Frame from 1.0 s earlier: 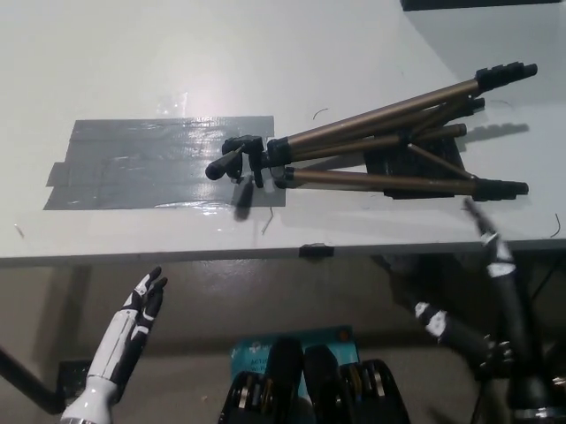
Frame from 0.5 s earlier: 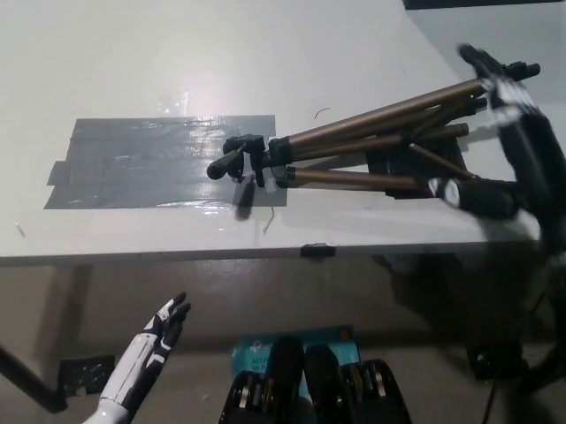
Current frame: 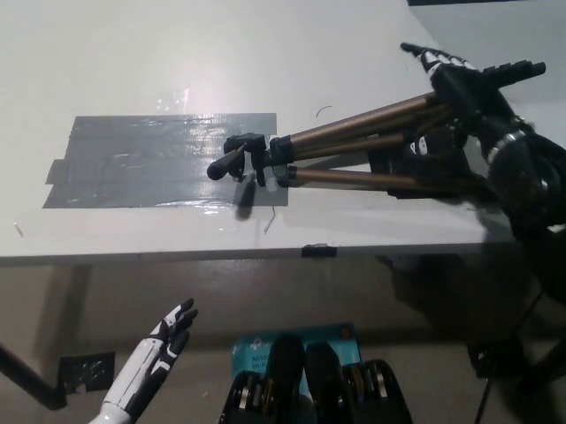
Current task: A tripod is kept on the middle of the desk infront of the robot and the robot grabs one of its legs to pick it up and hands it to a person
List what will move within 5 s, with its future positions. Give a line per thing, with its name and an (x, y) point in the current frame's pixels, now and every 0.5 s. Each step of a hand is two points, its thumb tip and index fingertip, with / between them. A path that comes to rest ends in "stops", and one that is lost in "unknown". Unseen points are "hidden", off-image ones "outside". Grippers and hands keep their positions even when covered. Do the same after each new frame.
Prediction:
bronze and black tripod: (375, 144) (375, 144) (375, 142) (375, 136) (373, 127) (366, 104) (378, 56) (378, 42) (357, 56) (315, 51) (281, 32)
left robot hand: (186, 332)/(192, 299) (191, 329)/(195, 295) (194, 329)/(195, 294) (195, 329)/(196, 294) (195, 325)/(197, 289) (197, 317)/(201, 281) (198, 317)/(204, 283) (198, 321)/(206, 288) (199, 334)/(207, 302) (201, 332)/(209, 299) (203, 327)/(210, 294)
right robot hand: (401, 152)/(402, 45) (392, 156)/(381, 61) (384, 153)/(369, 69) (389, 148)/(374, 90) (387, 132)/(378, 83) (384, 100)/(373, 63) (405, 33)/(401, 10) (409, 17)/(407, 0) (390, 36)/(391, 0) (352, 32)/(356, 0) (331, 21)/(335, 0)
human hand: outside outside outside outside outside outside outside outside outside (302, 33)/(299, 56) (284, 13)/(287, 32)

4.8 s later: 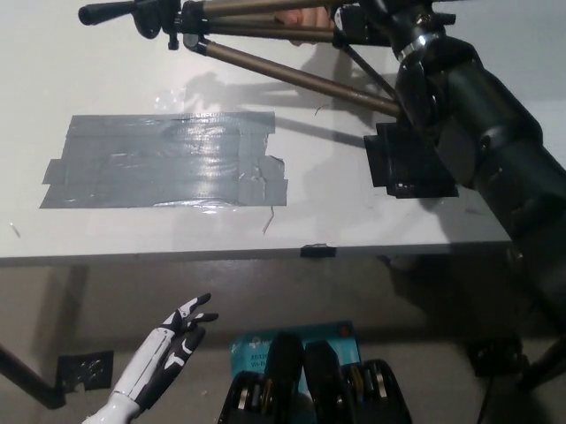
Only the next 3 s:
bronze and black tripod: (290, 39) (268, 22) hidden hidden hidden hidden hidden
left robot hand: (203, 329)/(210, 295) (204, 325)/(210, 291) (205, 323)/(211, 292) (206, 322)/(208, 287) (208, 318)/(209, 284) (210, 322)/(211, 288) (207, 352)/(209, 318)
right robot hand: (334, 16)/(341, 0) (325, 30)/(326, 0) (317, 68)/(312, 0) (369, 118)/(363, 27) (387, 249)/(400, 153) (394, 376)/(426, 279) (398, 399)/(437, 304)
human hand: (292, 19)/(295, 43) (271, 3)/(274, 15) outside outside outside outside outside

